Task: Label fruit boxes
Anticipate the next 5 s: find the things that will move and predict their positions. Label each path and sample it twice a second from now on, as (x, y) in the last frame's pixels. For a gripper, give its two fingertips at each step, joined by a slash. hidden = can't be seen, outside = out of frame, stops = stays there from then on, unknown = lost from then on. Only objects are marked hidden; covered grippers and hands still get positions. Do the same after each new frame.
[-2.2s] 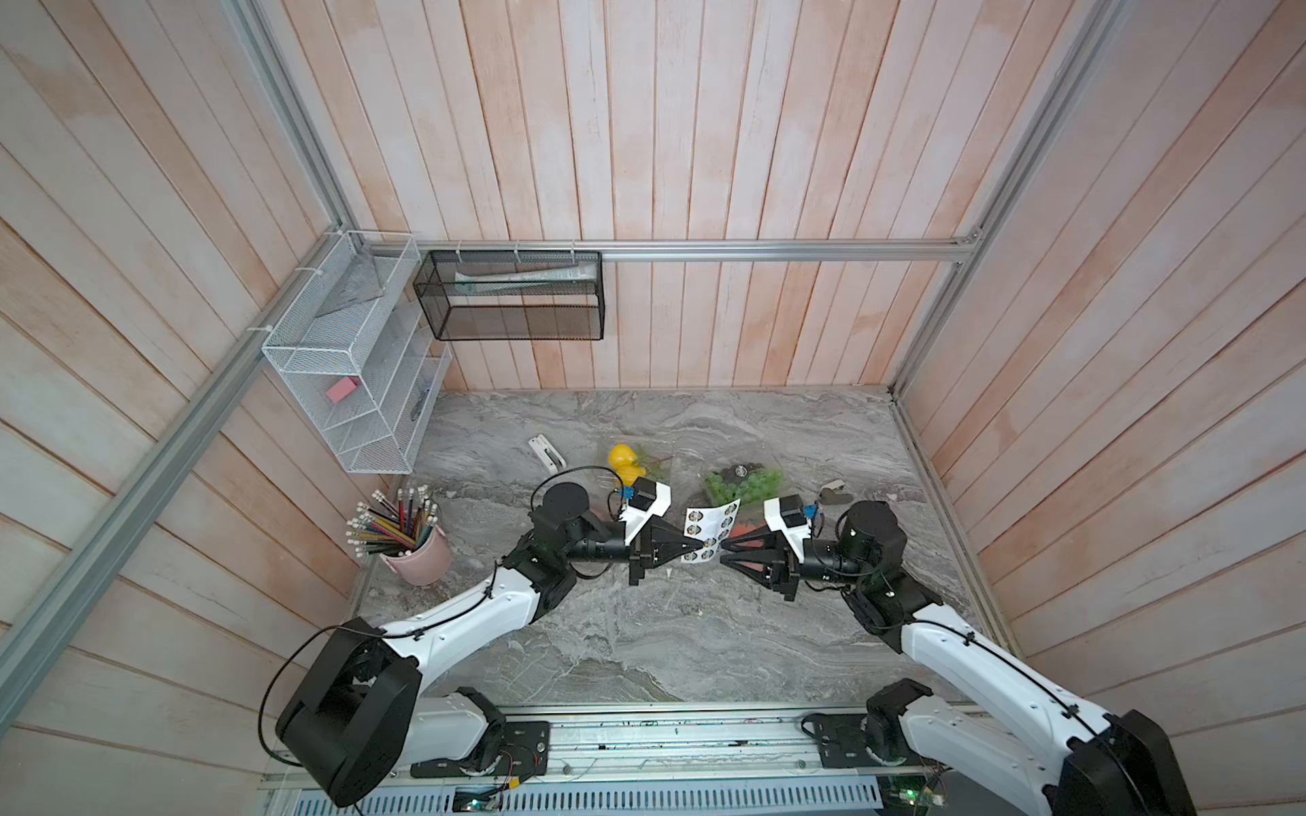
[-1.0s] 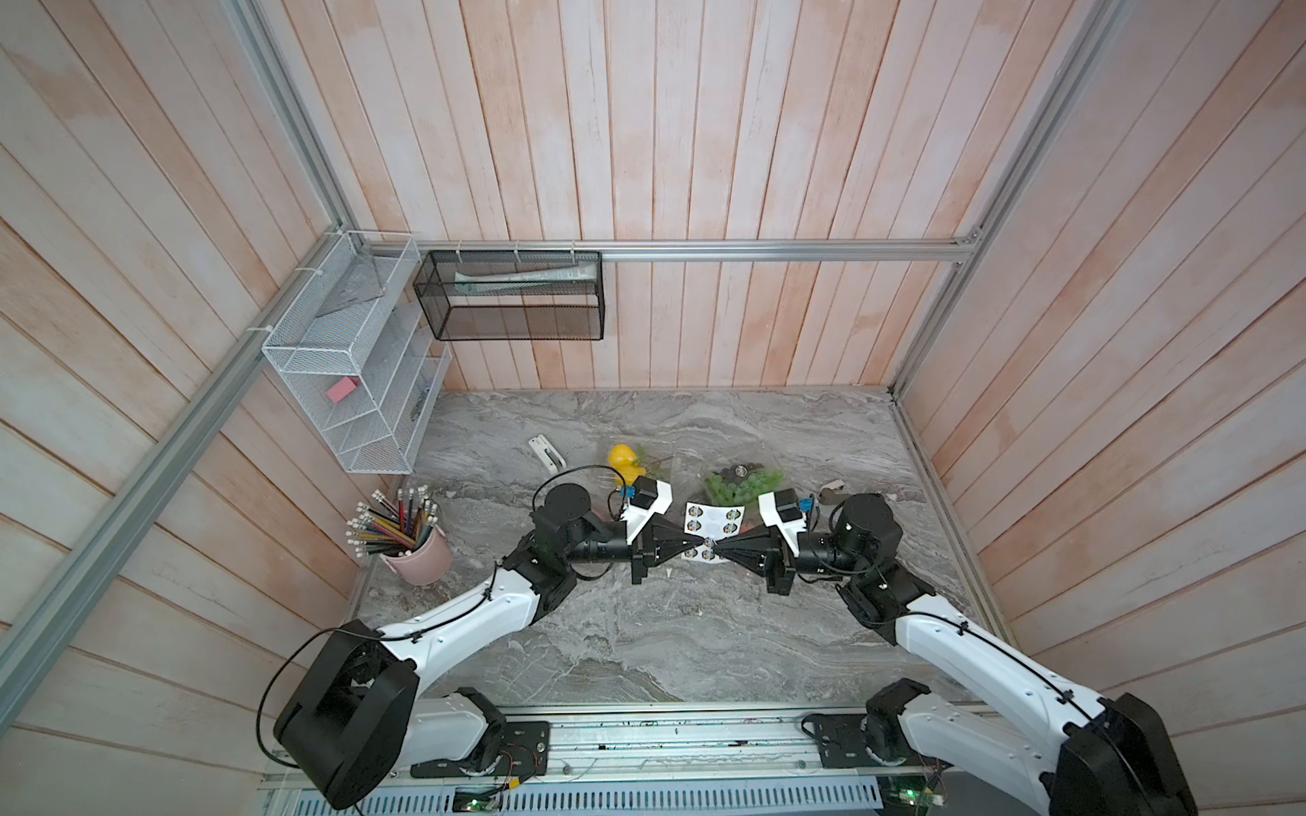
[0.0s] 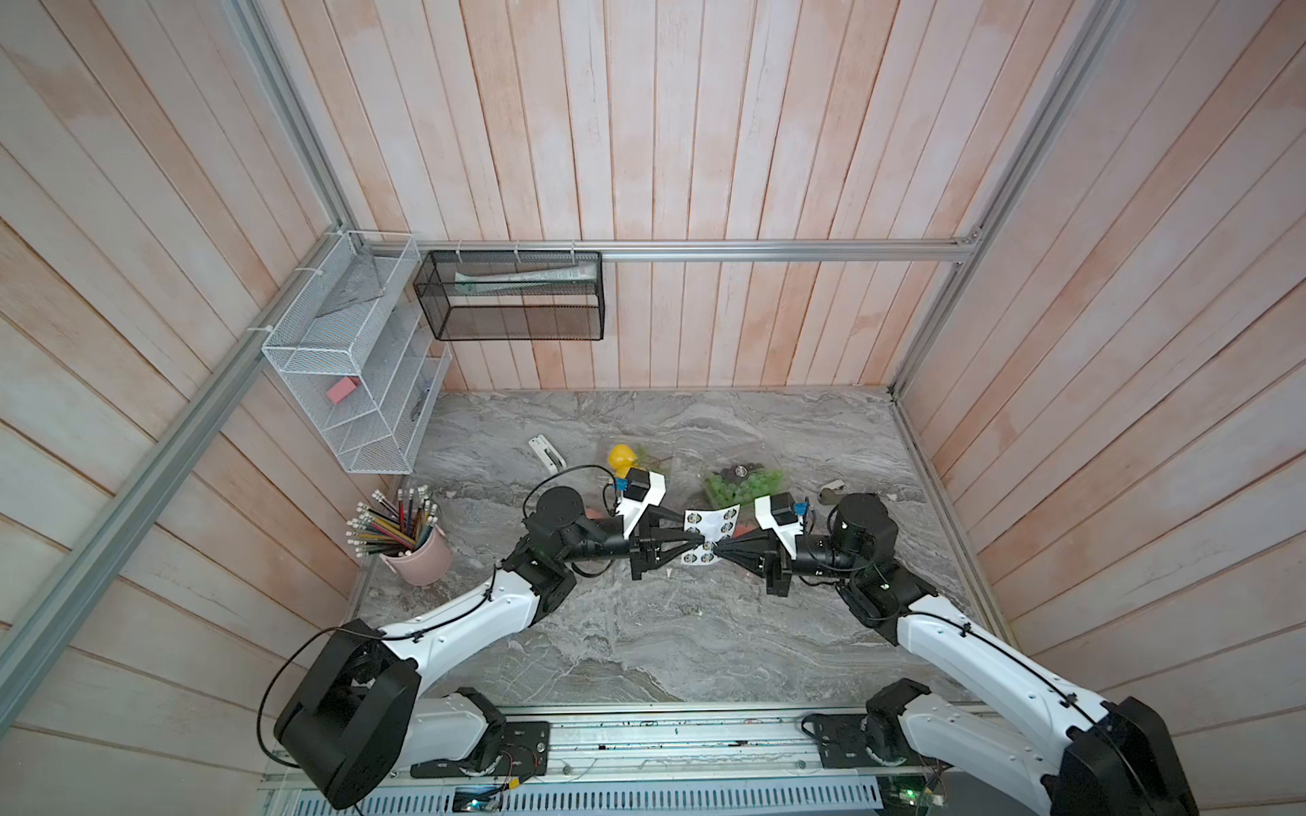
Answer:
white sticker sheet: (708, 534) (705, 534) (700, 530) (691, 539) (678, 560) (666, 581) (662, 590) stops
robot's left gripper: (701, 526)/(703, 538) (701, 527)/(701, 527) (697, 521)/(697, 521) (691, 530)/(691, 530) (679, 583)/(679, 583) (664, 585)/(664, 585) (648, 570)/(660, 574) (638, 529)/(653, 532) (606, 456)/(618, 456) (606, 440)/(612, 440) (615, 442)/(618, 441)
robot's right gripper: (714, 549)/(714, 548) (713, 549)/(713, 549) (710, 556)/(710, 556) (723, 539)/(723, 538) (723, 531)/(723, 531) (725, 532)/(725, 532) (726, 531)/(726, 531) (717, 513)/(717, 512) (690, 457)/(690, 457) (657, 441)/(657, 441) (636, 450)/(636, 450)

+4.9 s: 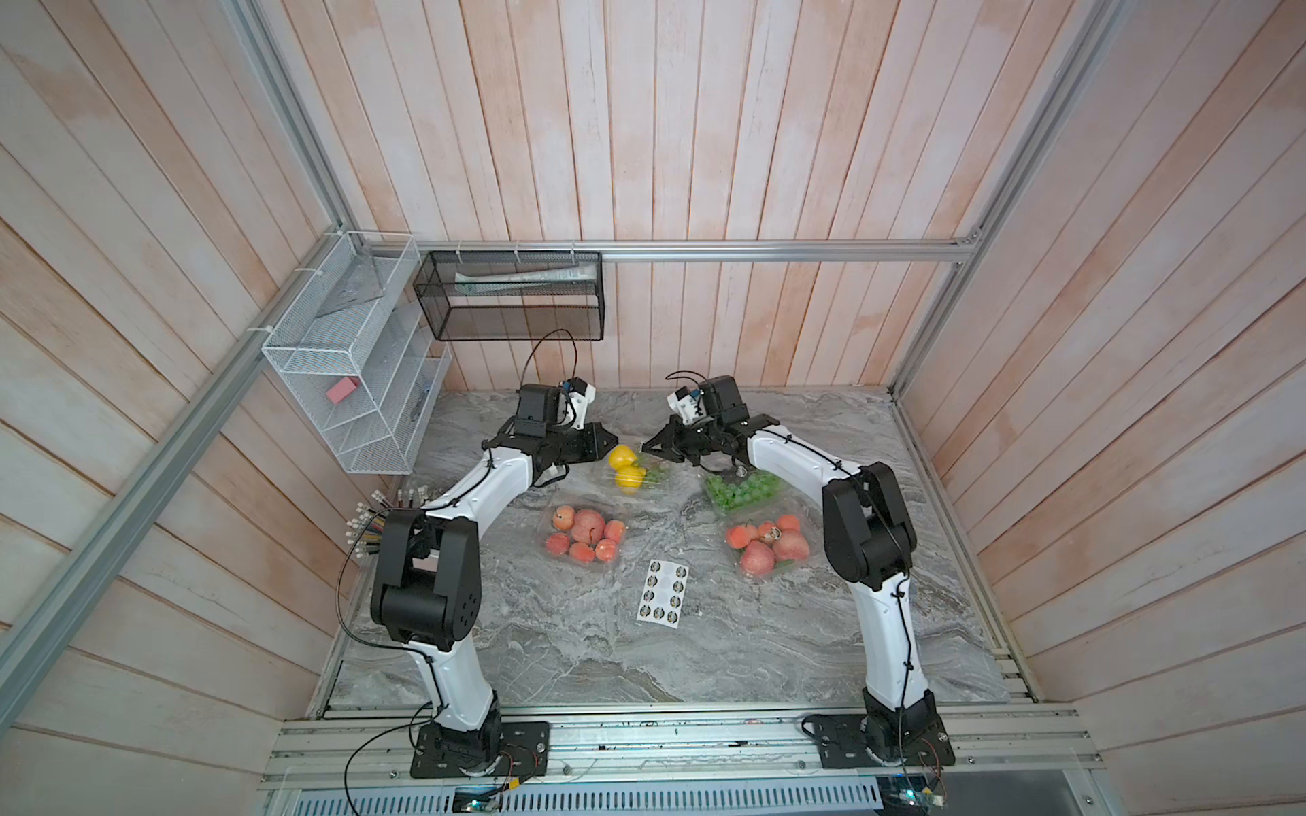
robot's left gripper: (614, 441)/(617, 440) (618, 449)/(620, 448) (626, 453)/(627, 453) stops

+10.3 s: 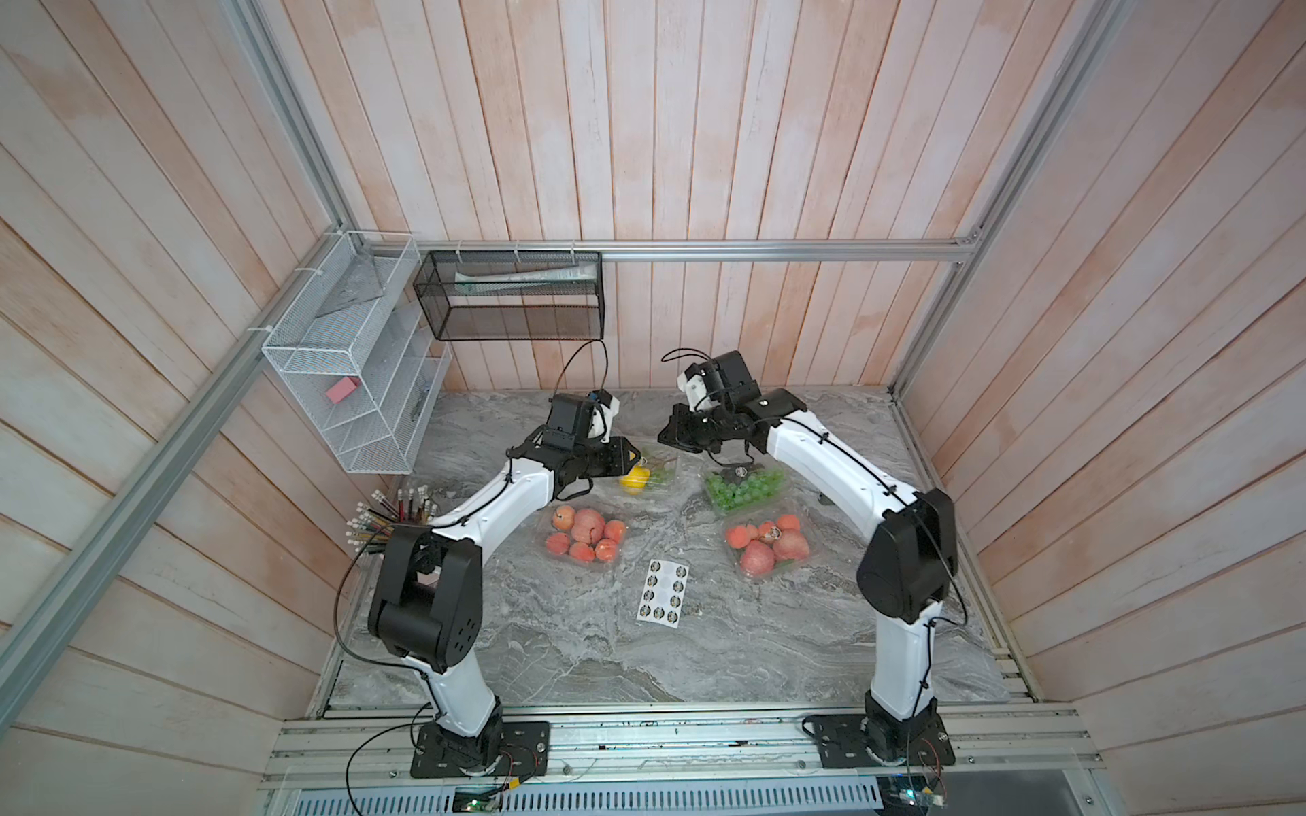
white sticker sheet: (663, 592) (663, 592) (663, 592) (663, 592) (663, 592) (663, 592) hidden hidden hidden hidden (688, 546)
robot's left gripper: (630, 457)/(640, 456) (664, 514)/(694, 518) (660, 581)/(702, 588) (639, 600)/(683, 609) (639, 600)/(674, 606) (639, 598)/(677, 607) (643, 599)/(682, 609) (656, 600)/(685, 609) (660, 602)/(676, 607) (666, 597)/(676, 600) (683, 562)/(693, 564)
robot's right gripper: (658, 439)/(661, 439) (715, 490)/(727, 495) (761, 515)/(774, 521) (762, 525)/(776, 531) (762, 524)/(775, 531) (761, 527)/(774, 533) (760, 529)/(773, 535) (759, 531)/(772, 537) (755, 530)/(767, 535) (740, 534)/(750, 538) (726, 534)/(732, 533)

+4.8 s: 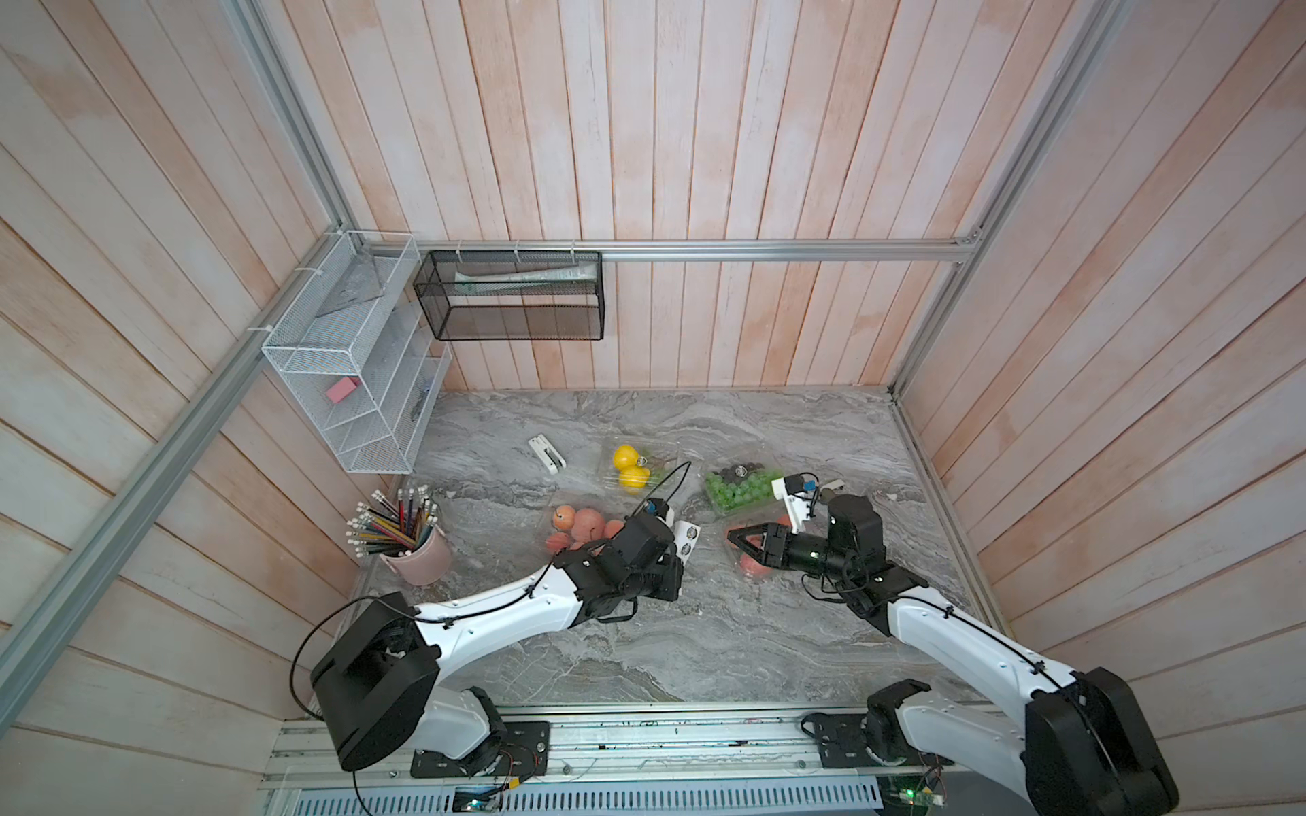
white sticker sheet: (680, 549) (702, 543) (710, 541) (714, 530) (724, 541) stops
robot's left gripper: (672, 570)/(682, 571) (697, 555)/(707, 558) (706, 552)/(715, 555) (691, 537)/(729, 560) (693, 537)/(716, 586) (696, 532)/(710, 576) (711, 560)/(713, 570) stops
robot's right gripper: (730, 534)/(737, 536) (724, 530)/(728, 527) (716, 530)/(719, 527) (726, 531)/(726, 531) (740, 541)/(740, 540) (742, 549)/(741, 549) (741, 549)/(741, 549) (744, 566)/(742, 553) (740, 576)/(738, 565) stops

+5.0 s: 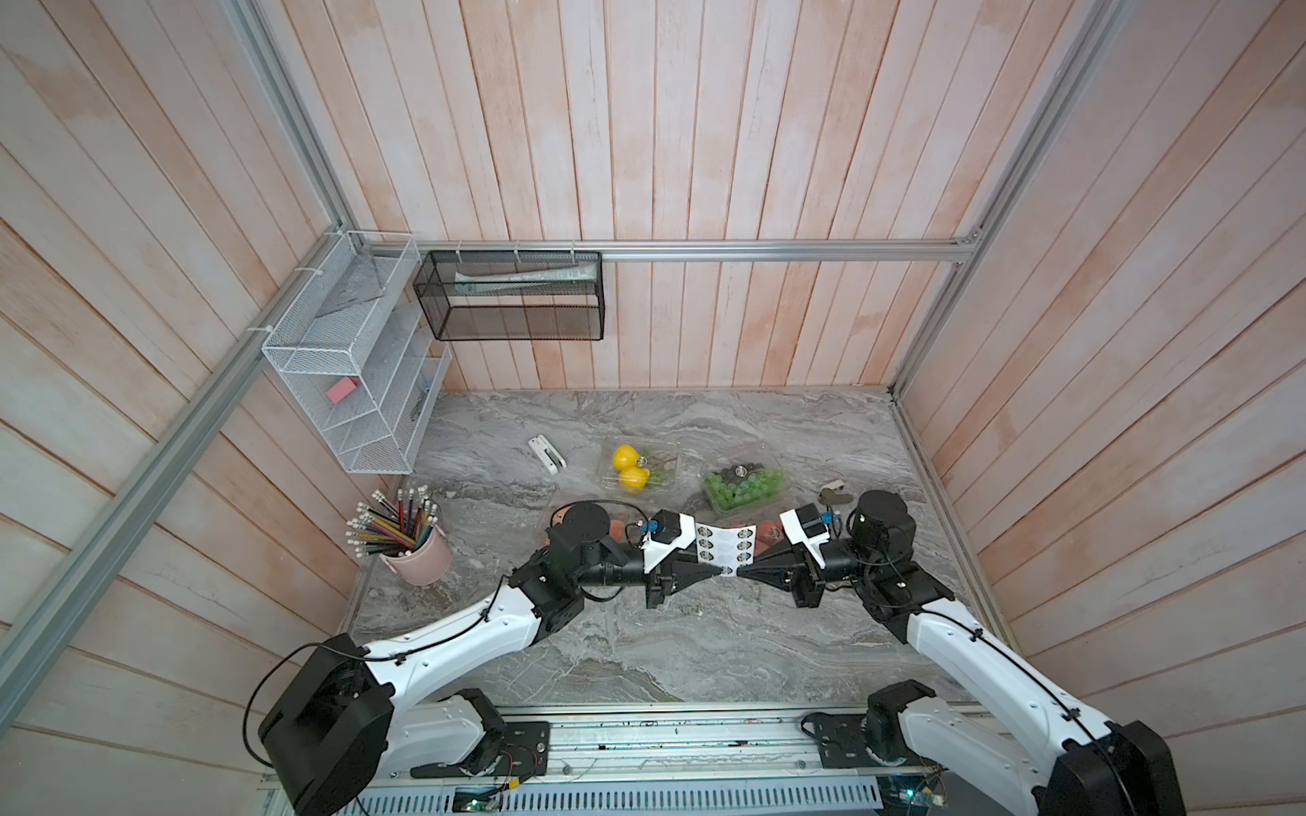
white sticker sheet: (724, 547) (724, 545) (720, 543) (721, 541) (722, 539) (722, 537) (718, 525) (716, 520) (715, 519) (711, 514) (706, 510)
robot's left gripper: (719, 558)/(721, 570) (716, 565)/(717, 567) (717, 568)/(717, 568) (720, 569)/(720, 569) (721, 567)/(721, 567) (717, 555)/(717, 555) stops
robot's right gripper: (738, 570)/(738, 570) (738, 567)/(738, 567) (736, 570)/(736, 570) (733, 568)/(733, 568) (733, 557)/(733, 557) (750, 560)/(752, 548) (754, 554)/(758, 541) (738, 557)/(740, 546) (730, 552)/(731, 541) (729, 547)/(730, 537) (726, 539)/(726, 538)

